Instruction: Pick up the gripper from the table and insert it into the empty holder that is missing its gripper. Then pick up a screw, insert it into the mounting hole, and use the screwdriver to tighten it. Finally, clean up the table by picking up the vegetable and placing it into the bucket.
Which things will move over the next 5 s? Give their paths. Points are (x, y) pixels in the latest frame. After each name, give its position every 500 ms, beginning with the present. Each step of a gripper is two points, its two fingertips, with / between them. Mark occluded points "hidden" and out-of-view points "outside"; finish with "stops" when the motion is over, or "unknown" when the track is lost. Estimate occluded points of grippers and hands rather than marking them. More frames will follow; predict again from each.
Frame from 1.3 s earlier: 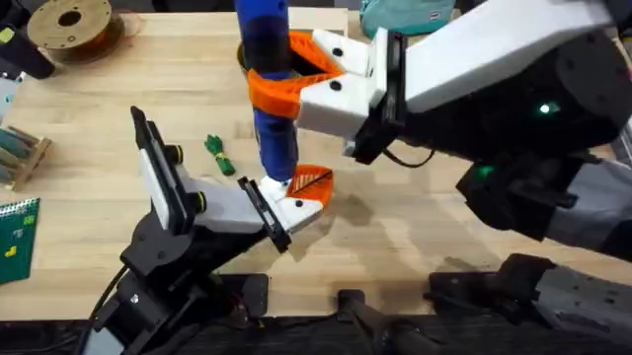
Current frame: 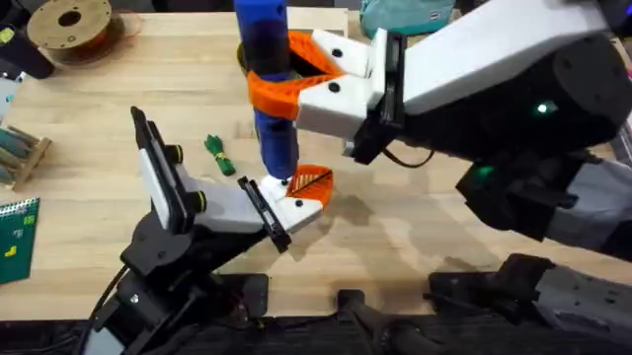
blue electric screwdriver: (270, 83) (278, 68) (291, 43) (335, 63) (387, 74) (411, 97) hidden hidden hidden (419, 103) (419, 103)
robot's left gripper: (331, 175)/(331, 175) (331, 175)/(331, 175) (331, 174)/(331, 174) (331, 174)/(331, 174) (331, 174)/(331, 174) (331, 174)/(331, 174) (331, 174)/(331, 174) (331, 174)/(331, 174) (314, 154)/(349, 196) (296, 140)/(338, 175) (226, 121)/(282, 133)
robot's right gripper: (252, 57)/(253, 57) (253, 57)/(253, 57) outside (296, 16)/(296, 16) (381, 51)/(381, 50) (392, 99)/(392, 99) (397, 111)/(397, 104) (405, 130)/(408, 93) (425, 137)/(454, 99) (438, 124)/(487, 106) (429, 122)/(477, 110)

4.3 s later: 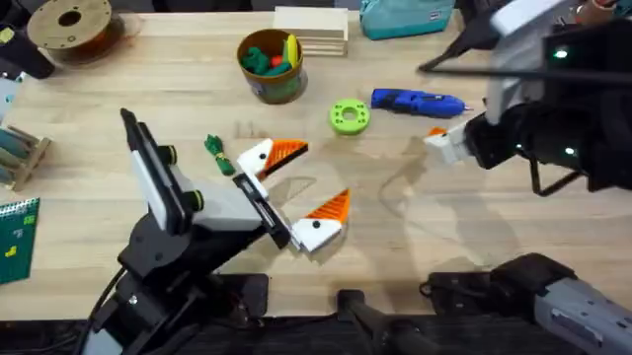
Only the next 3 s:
green toy asparagus bunch: (219, 155) (219, 155) (219, 155) (219, 155) (221, 145) (232, 98) (242, 51)
robot's left gripper: (308, 149)/(346, 189) (255, 119)/(309, 141) (209, 136)/(261, 131) (199, 156)/(240, 133) (216, 157)/(230, 148) (214, 152)/(214, 152) (226, 34)/(226, 34)

